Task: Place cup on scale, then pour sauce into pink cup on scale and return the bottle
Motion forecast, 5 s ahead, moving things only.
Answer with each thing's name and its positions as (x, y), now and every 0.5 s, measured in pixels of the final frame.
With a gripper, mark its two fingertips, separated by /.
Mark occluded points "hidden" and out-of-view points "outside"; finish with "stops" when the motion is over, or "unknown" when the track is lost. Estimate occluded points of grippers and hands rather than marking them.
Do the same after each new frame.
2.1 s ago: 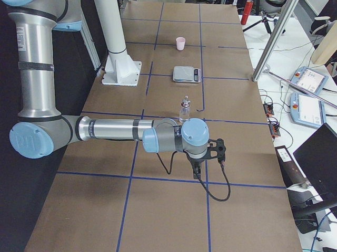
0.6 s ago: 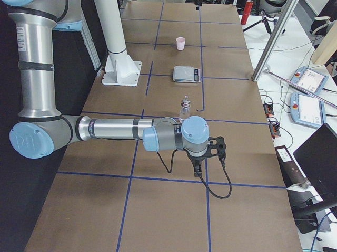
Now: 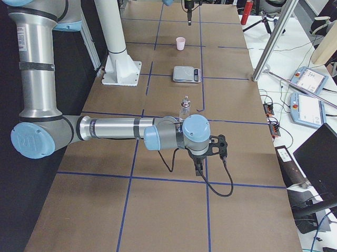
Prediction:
pink cup: (181, 44) (181, 44) (181, 44) (181, 44) (184, 41) (186, 48) (186, 57) (186, 63) (186, 65) (185, 67) hidden
robot's left gripper: (189, 24)/(188, 28) (183, 33)/(183, 38) (181, 36)/(181, 40) (182, 40)/(182, 43) (184, 39)/(184, 39) (189, 40)/(189, 40) (186, 54)/(186, 54) (184, 61)/(185, 61) (185, 63)/(185, 63) (185, 62)/(186, 64) (186, 50)/(188, 55)
robot's right gripper: (198, 151)/(200, 170) (199, 151)/(200, 170) (199, 150)/(200, 170) (199, 151)/(200, 170) (199, 150)/(201, 169) (198, 152)/(200, 171) (199, 150)/(201, 170) (200, 149)/(202, 168) (201, 148)/(203, 166) (202, 146)/(205, 164) (205, 132)/(209, 150)

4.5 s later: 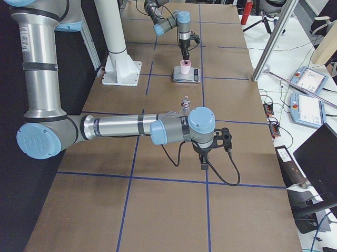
clear glass sauce bottle: (185, 110) (185, 110) (185, 110) (185, 110) (185, 110) (185, 110) (185, 110) (185, 110) (185, 110) (187, 107) (190, 100)
robot's left gripper: (185, 62)/(186, 64) (186, 50)/(188, 55) (197, 27)/(198, 32) (206, 9)/(206, 14) (207, 3)/(205, 9) stops
robot's right gripper: (202, 146)/(205, 164) (205, 132)/(209, 150) (194, 96)/(194, 112) (178, 83)/(176, 97) (175, 94)/(173, 106) (177, 105)/(176, 116) (181, 109)/(181, 120) (183, 108)/(182, 119) (184, 108)/(184, 118) (187, 108)/(187, 119) (192, 108)/(192, 115)

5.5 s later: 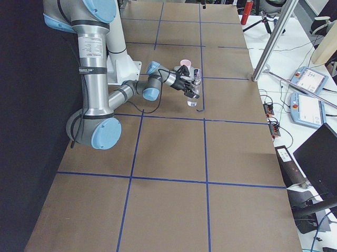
clear glass sauce bottle: (194, 93) (192, 83) (191, 72) (191, 72) (192, 71) (193, 70) (193, 69) stops
robot's left gripper: (207, 3)/(205, 9) (208, 2)/(205, 8) outside/(206, 5) outside/(204, 0) outside/(202, 1) stops
robot's right gripper: (197, 92)/(199, 98) (195, 74)/(198, 77) (194, 76)/(197, 73) (194, 76)/(197, 70) (195, 75)/(197, 67) (195, 74)/(198, 65) (196, 72)/(198, 63) (197, 70)/(199, 61) (196, 72)/(198, 63) (195, 73)/(198, 66) (195, 70)/(198, 69)

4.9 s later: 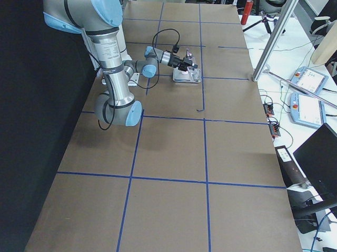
clear glass sauce bottle: (191, 66) (192, 77) (192, 87) (192, 97) (190, 104) (189, 104) (188, 104) (188, 105) stops
robot's left gripper: outside/(202, 1) outside/(198, 1) outside/(194, 1) stops
robot's right gripper: (195, 71)/(198, 68) (198, 75)/(200, 78) (198, 88)/(198, 94) (195, 100)/(193, 107) (194, 104)/(192, 111) (193, 104)/(191, 111) (193, 104)/(190, 111) (193, 106)/(190, 113) (192, 107)/(190, 114) (192, 106)/(188, 115) (190, 102)/(186, 112)

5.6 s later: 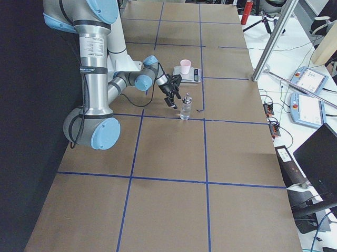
robot's right gripper: (180, 100)/(177, 109) (170, 97)/(167, 106) (166, 87)/(166, 98) (177, 102)/(180, 116) (185, 138)/(191, 156) (190, 159)/(196, 178) (191, 161)/(194, 180) (196, 166)/(199, 185) stops

